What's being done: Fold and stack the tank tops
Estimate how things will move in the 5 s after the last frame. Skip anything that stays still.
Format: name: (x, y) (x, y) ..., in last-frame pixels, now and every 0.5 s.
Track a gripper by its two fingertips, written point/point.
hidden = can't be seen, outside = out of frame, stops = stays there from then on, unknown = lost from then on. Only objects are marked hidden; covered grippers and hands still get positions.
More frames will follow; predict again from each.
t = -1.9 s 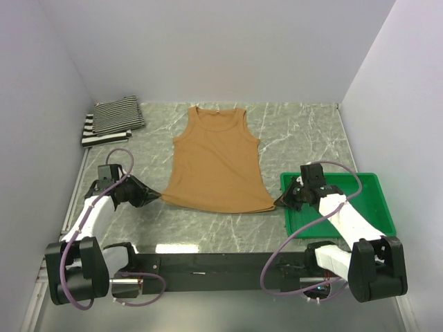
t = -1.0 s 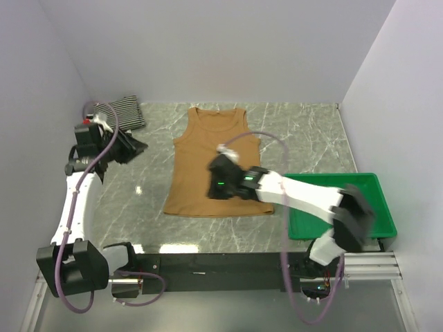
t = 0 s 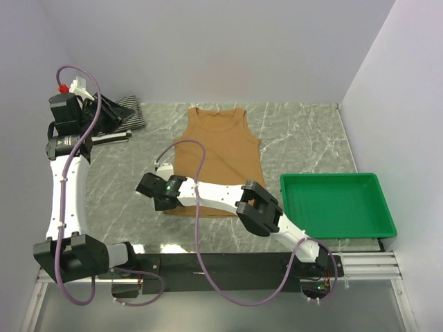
brown tank top: (217, 165) (217, 165) (209, 180) (209, 182) (209, 182) (206, 182) (197, 182) (202, 181) (204, 181) stops
robot's left gripper: (130, 115)/(134, 111) (133, 120)/(136, 116) (136, 140)/(140, 135) (152, 164)/(156, 158) (158, 163)/(161, 160) (156, 154)/(156, 154) (153, 150)/(153, 150) (178, 145)/(178, 145) (187, 149)/(187, 149) (190, 150)/(191, 150) (192, 148)/(198, 145)
robot's right gripper: (162, 206)/(166, 206) (164, 210)/(166, 210) (160, 224)/(160, 224) (167, 231)/(167, 231) (167, 232)/(167, 232) (156, 228)/(156, 228) (159, 228)/(159, 228) (180, 229)/(180, 229) (189, 230)/(189, 230) (194, 233)/(194, 233) (197, 229)/(202, 229)

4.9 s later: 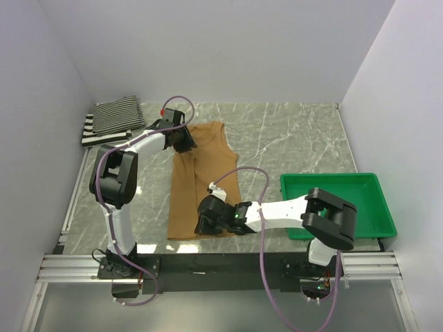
robot's left gripper: (192, 149)/(197, 146) (190, 152)/(194, 149) (183, 199)/(186, 196) (178, 204)/(181, 202) (170, 194)/(172, 193) (176, 194)/(183, 192) (207, 228)/(219, 231) (214, 236)/(223, 239) (226, 242)/(226, 242) (227, 234)/(227, 234) (205, 230)/(205, 230)
robot's right gripper: (196, 231)/(199, 231) (231, 172)/(237, 174) (234, 157)/(241, 158) (235, 159)/(238, 159) (246, 168)/(247, 169) (243, 171)/(248, 174) (246, 172)/(248, 174) (247, 173)/(247, 173) (251, 172)/(251, 172) (254, 170)/(254, 170) (231, 156)/(231, 156)

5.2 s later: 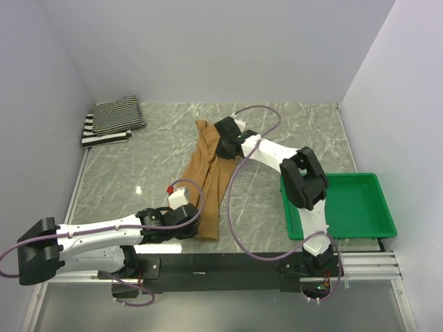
brown tank top: (207, 183) (206, 182) (206, 182) (206, 182) (206, 182) (206, 182) (207, 183) (211, 184) (216, 185) stops
robot's left gripper: (197, 229)/(197, 229) (187, 229)/(187, 229) (187, 230)/(191, 229) (179, 203)/(189, 199) (162, 216)/(172, 209) (160, 222)/(170, 214) (160, 222)/(169, 214) (172, 217)/(181, 210) (181, 238)/(191, 233) (186, 238)/(193, 235) (191, 238)/(193, 237)
robot's right gripper: (220, 155)/(220, 155) (216, 159)/(216, 159) (213, 157)/(217, 158) (218, 151)/(223, 152) (215, 218)/(220, 219) (208, 235)/(214, 236) (205, 238)/(206, 238) (230, 238)/(230, 238) (243, 238)/(249, 239) (246, 235)/(252, 236) (242, 236)/(248, 238)

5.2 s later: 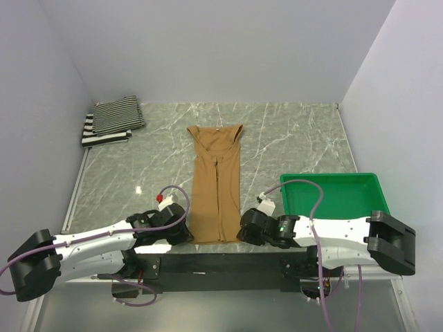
brown tank top: (216, 185) (216, 193) (216, 192) (216, 179) (215, 174) (215, 173) (215, 173) (215, 173) (212, 182) (210, 197) (210, 203)
robot's left gripper: (192, 238)/(192, 238) (193, 247)/(193, 247) (199, 233)/(199, 233) (192, 192)/(192, 192) (193, 170)/(195, 169) (186, 162)/(190, 159) (203, 190)/(203, 190) (206, 199)/(206, 199) (204, 206)/(204, 206) (184, 190)/(184, 190) (168, 175)/(168, 175)
robot's right gripper: (238, 236)/(243, 238) (241, 248)/(241, 248) (240, 235)/(240, 235) (239, 194)/(239, 194) (234, 175)/(234, 175) (236, 163)/(242, 165) (224, 184)/(226, 184) (222, 167)/(224, 168) (220, 176)/(221, 176) (218, 200)/(221, 200) (202, 167)/(204, 167)

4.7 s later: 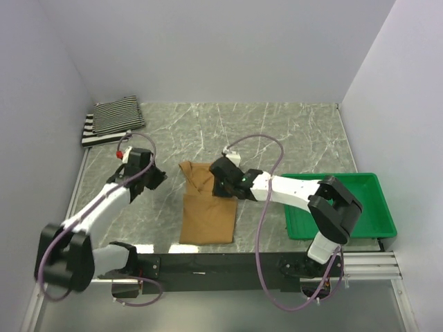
robot's left gripper: (166, 177)/(166, 177) (175, 173)/(175, 173) (186, 166)/(186, 166) (193, 163)/(193, 163) (198, 162)/(198, 162) (201, 158)/(203, 157) (224, 157)/(224, 157) (236, 170)/(236, 170) (237, 168)/(237, 168) (231, 165)/(232, 164) (221, 153)/(223, 152)
robot's right gripper: (214, 191)/(218, 191) (201, 171)/(201, 171) (194, 169)/(194, 169) (193, 165)/(193, 165) (202, 153)/(204, 155) (228, 149)/(230, 150) (251, 167)/(251, 167) (247, 170)/(247, 170) (238, 162)/(238, 162) (235, 160)/(235, 160) (233, 164)/(233, 164)

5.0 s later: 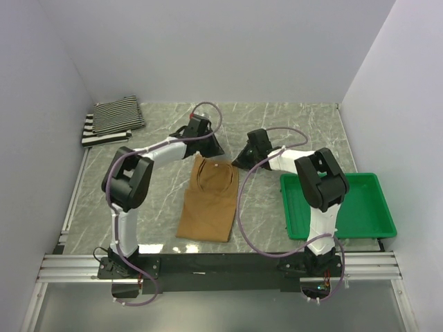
brown tank top: (210, 201) (212, 191) stops
robot's left gripper: (222, 154)/(224, 153) (207, 158)/(210, 157) (196, 172)/(200, 169) (193, 180)/(197, 177) (194, 180)/(197, 178) (194, 182)/(197, 180) (194, 183)/(197, 181) (193, 184)/(198, 182) (185, 193)/(192, 189) (181, 224)/(190, 218) (181, 227)/(190, 220)
robot's right gripper: (233, 164)/(233, 164) (230, 152)/(230, 152) (232, 149)/(236, 151) (238, 154)/(238, 154) (233, 161)/(233, 161) (233, 160)/(233, 160) (228, 159)/(229, 159) (227, 160)/(228, 161) (229, 145)/(235, 147) (240, 215)/(246, 216) (234, 218)/(239, 220)

